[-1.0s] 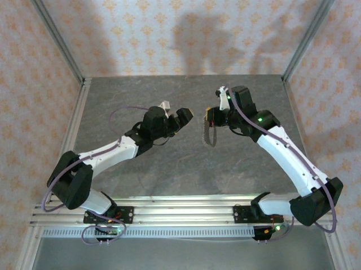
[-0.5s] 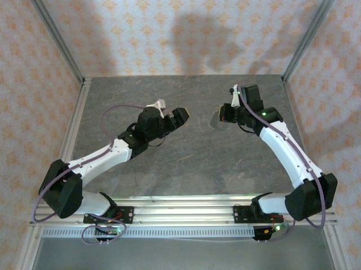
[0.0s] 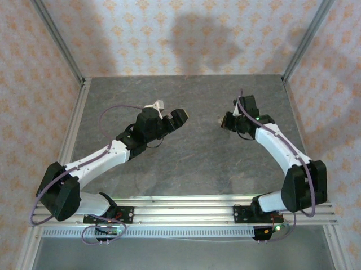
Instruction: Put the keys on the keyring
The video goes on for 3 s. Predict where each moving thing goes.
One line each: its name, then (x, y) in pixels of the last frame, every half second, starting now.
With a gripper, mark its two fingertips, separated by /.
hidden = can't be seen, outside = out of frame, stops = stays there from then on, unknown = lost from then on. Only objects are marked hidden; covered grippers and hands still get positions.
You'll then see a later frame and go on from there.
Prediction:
metal keyring plate with rings: (225, 124) (217, 129) (210, 135) stops
robot's left gripper: (174, 122)/(186, 114) (173, 124)/(185, 116) (173, 123)/(185, 115) (170, 124)/(183, 116) (131, 114)/(152, 109) (103, 128)/(125, 124) (107, 127)/(127, 125)
robot's right gripper: (224, 122)/(224, 122) (203, 136)/(203, 136) (191, 142)/(191, 142) (180, 129)/(195, 133) (232, 109)/(250, 119) (261, 121)/(279, 132) (252, 123)/(270, 131)

